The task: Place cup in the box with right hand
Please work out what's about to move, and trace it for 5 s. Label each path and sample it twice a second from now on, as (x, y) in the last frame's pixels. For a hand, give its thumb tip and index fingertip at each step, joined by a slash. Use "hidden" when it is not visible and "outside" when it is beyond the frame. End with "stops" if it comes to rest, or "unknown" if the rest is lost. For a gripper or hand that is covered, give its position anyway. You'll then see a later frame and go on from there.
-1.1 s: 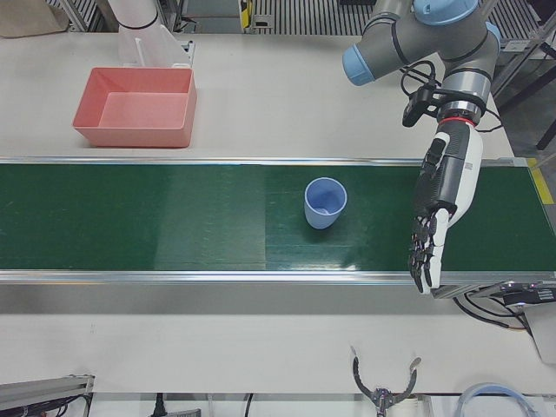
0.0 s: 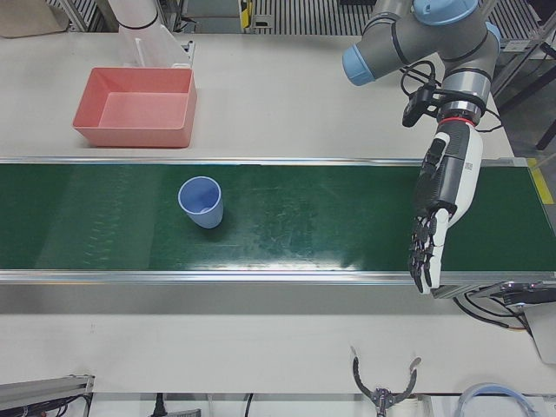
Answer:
blue plastic cup: (202, 202) (153, 202) (104, 202) (63, 202) (23, 202) (0, 202) hidden hidden hidden hidden hidden

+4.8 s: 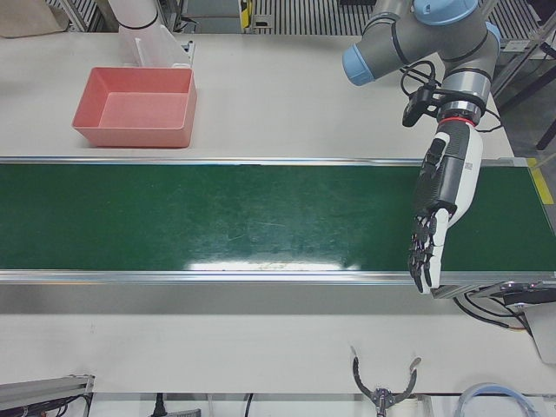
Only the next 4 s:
blue plastic cup: hidden hidden (85, 83) (96, 93) (111, 107) (127, 106) (142, 103) (141, 98) (140, 95)
left robot hand: outside outside (100, 70)/(104, 95) (99, 61)/(105, 95) (97, 48)/(106, 95) outside outside outside outside

